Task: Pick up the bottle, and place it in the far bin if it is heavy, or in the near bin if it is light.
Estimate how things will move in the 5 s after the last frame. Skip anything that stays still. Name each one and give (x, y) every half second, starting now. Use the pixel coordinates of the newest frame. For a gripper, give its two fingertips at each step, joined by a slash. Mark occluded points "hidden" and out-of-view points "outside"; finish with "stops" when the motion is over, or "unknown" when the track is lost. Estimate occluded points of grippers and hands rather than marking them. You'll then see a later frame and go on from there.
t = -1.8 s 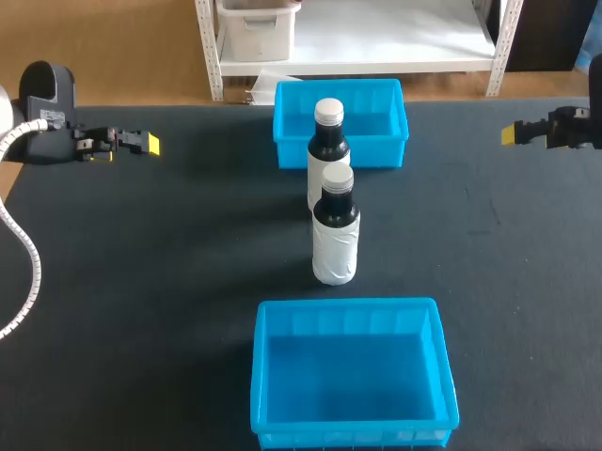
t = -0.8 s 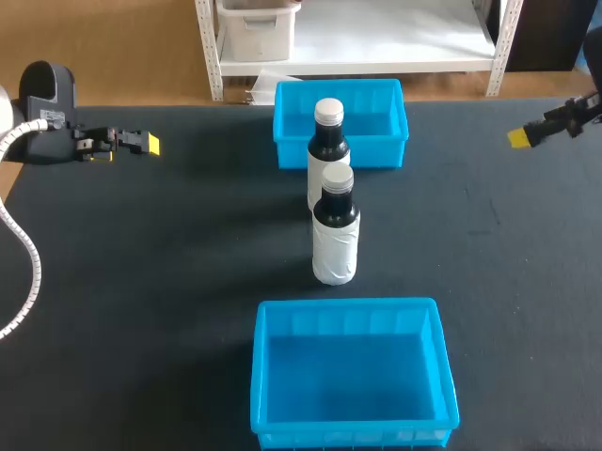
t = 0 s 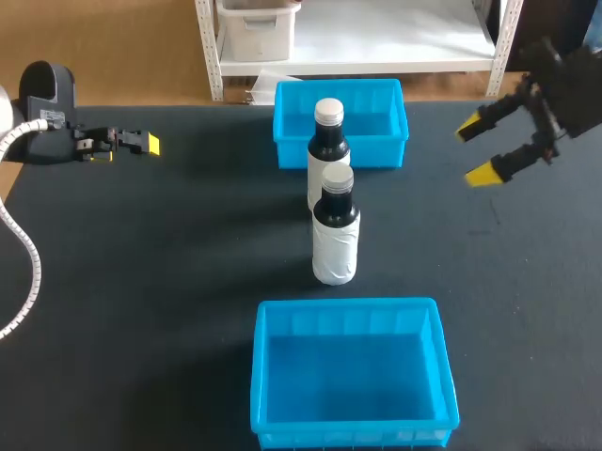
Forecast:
dark bottle with white label and cap: (336, 228) (336, 228) (336, 228) (336, 228) (336, 229) (337, 230) (338, 231) (340, 227) (342, 224) (352, 218) (393, 206)
robot's right gripper: (470, 177)/(462, 137) (409, 202)/(404, 163) (369, 215)/(362, 175) (337, 221)/(333, 183) (332, 224)/(329, 185) (329, 225)/(326, 192) (330, 221)/(328, 194) (327, 215)/(326, 194) (326, 211)/(325, 191) (335, 196)/(335, 178) (369, 178)/(370, 161)

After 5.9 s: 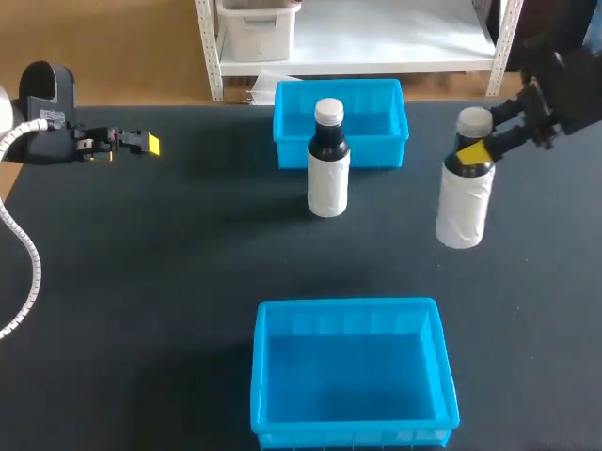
dark bottle with white label and cap: (467, 183) (495, 168) (503, 146) (494, 93) (432, 65) (389, 68) (346, 71) (317, 76) (309, 86) (307, 91) (309, 91)
robot's right gripper: (459, 158)/(457, 141) (492, 142)/(485, 125) (507, 119)/(502, 103) (494, 63)/(493, 48) (422, 31)/(423, 16) (365, 26)/(368, 13) (324, 42)/(328, 29) (302, 53)/(308, 39) (296, 62)/(303, 49) (295, 69)/(303, 56) (295, 80)/(312, 54)

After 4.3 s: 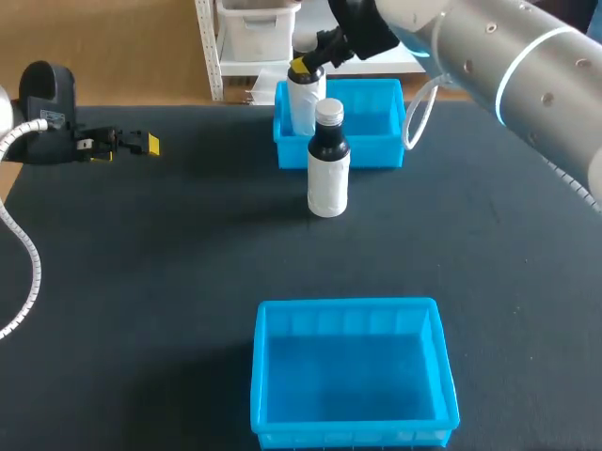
dark bottle with white label and cap: (328, 162) (328, 162) (328, 162) (328, 162) (328, 162) (328, 162) (328, 162) (328, 162) (328, 162) (336, 158) (380, 150)
robot's right gripper: (294, 67)/(301, 53) (295, 75)/(307, 56) (314, 74)/(333, 49) (387, 87)/(390, 63) (414, 109)/(403, 85) (379, 140)/(368, 112) (342, 152)/(339, 119) (323, 156)/(320, 123) (320, 150)/(318, 126) (321, 143)/(319, 128) (363, 122)/(363, 108)

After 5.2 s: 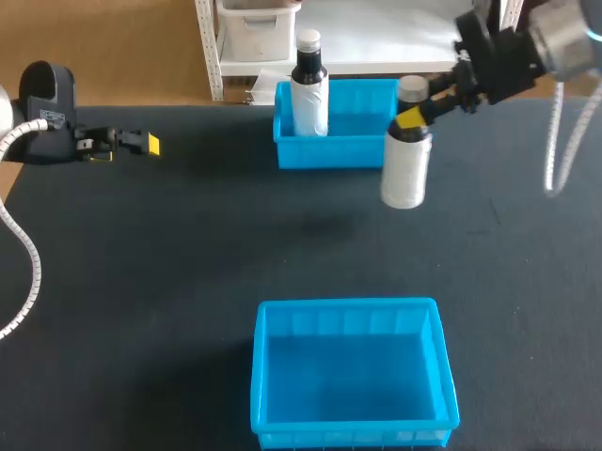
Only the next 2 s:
dark bottle with white label and cap: (407, 147) (448, 146) (489, 146) (420, 222) (357, 294)
robot's right gripper: (399, 122)/(399, 108) (470, 112)/(468, 97) (485, 119)/(477, 99) (419, 203)/(402, 178) (350, 284)/(327, 259)

